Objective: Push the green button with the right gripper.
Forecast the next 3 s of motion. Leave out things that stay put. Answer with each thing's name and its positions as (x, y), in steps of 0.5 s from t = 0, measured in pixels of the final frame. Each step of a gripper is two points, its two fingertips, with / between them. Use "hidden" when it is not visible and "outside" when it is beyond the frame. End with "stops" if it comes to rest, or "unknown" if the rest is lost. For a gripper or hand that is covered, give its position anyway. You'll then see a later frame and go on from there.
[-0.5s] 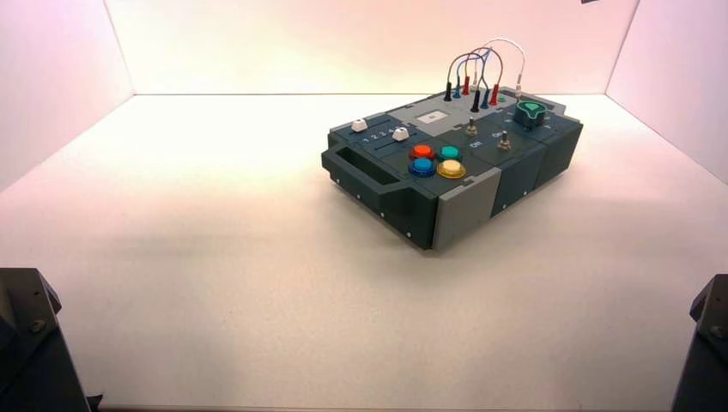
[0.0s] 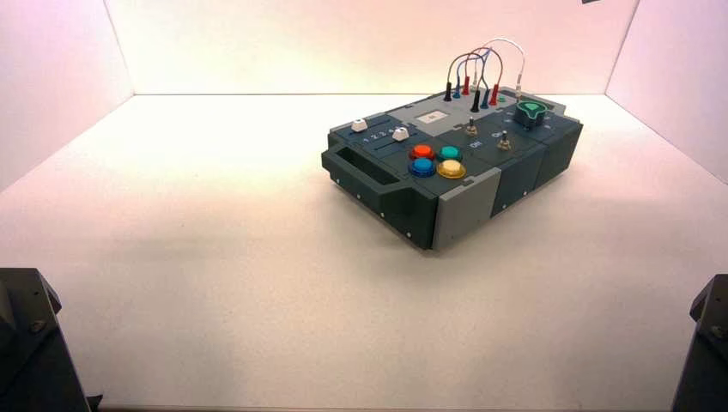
robot's right gripper: outside (527, 39)/(528, 39) (476, 115)/(476, 115) (462, 130)/(463, 129) (456, 138)/(456, 138) (456, 142)/(456, 142) (456, 111)/(456, 111)

